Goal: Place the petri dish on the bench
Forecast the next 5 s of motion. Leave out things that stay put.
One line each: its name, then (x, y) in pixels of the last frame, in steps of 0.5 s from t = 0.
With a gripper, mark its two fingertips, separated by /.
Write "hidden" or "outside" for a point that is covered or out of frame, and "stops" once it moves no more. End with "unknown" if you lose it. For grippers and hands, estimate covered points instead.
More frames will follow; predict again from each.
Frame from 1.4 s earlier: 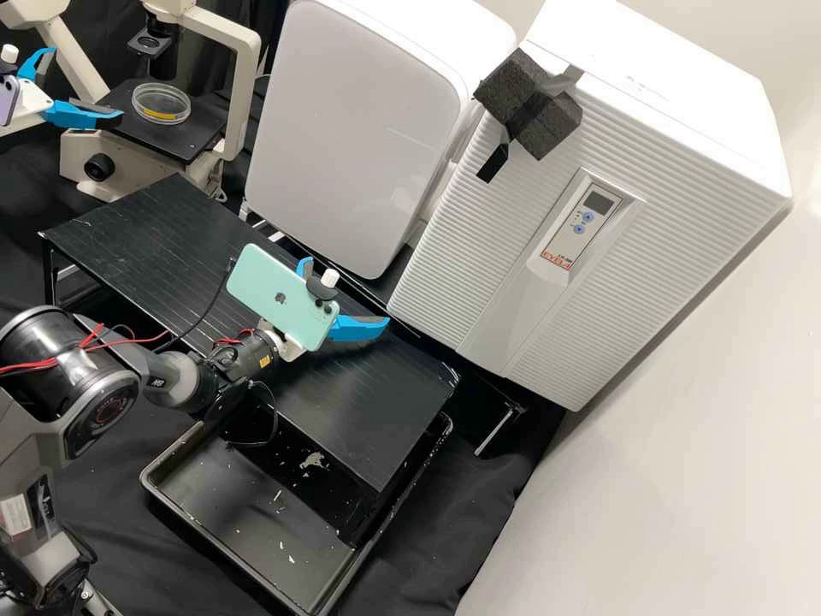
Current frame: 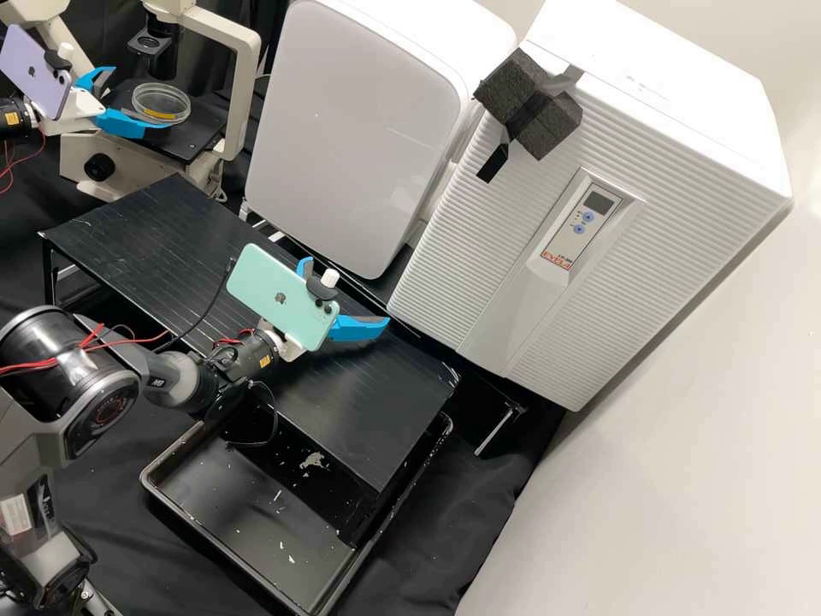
clear petri dish: (162, 103) (162, 103) (162, 103) (162, 103) (163, 104) (164, 104) (166, 112) (155, 119) (171, 140) (193, 165) (223, 223)
left gripper: (115, 68)/(173, 124) (121, 71)/(179, 125) (127, 73)/(185, 126) (131, 74)/(187, 126) (140, 78)/(185, 119) (146, 80)/(185, 117) (148, 88)/(185, 125) (140, 93)/(172, 129) (160, 110)/(182, 154) (188, 131)/(197, 185) (224, 190)/(220, 247)

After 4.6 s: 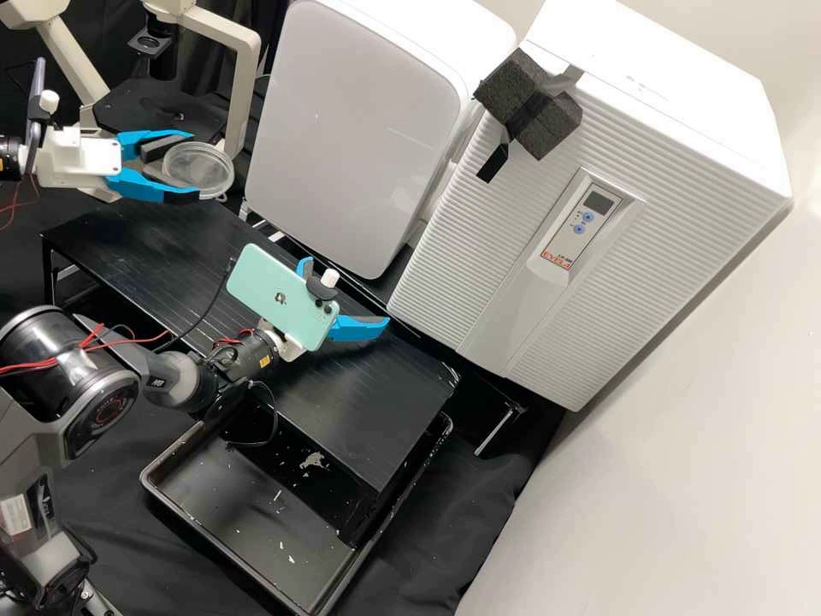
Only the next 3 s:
clear petri dish: (198, 169) (230, 237) (236, 279) (242, 288) stops
left gripper: (194, 135)/(200, 191) (232, 203)/(225, 261) (241, 246)/(231, 300) (247, 255)/(238, 308) (249, 254)/(240, 308) (236, 245)/(215, 311) (186, 187)/(171, 278)

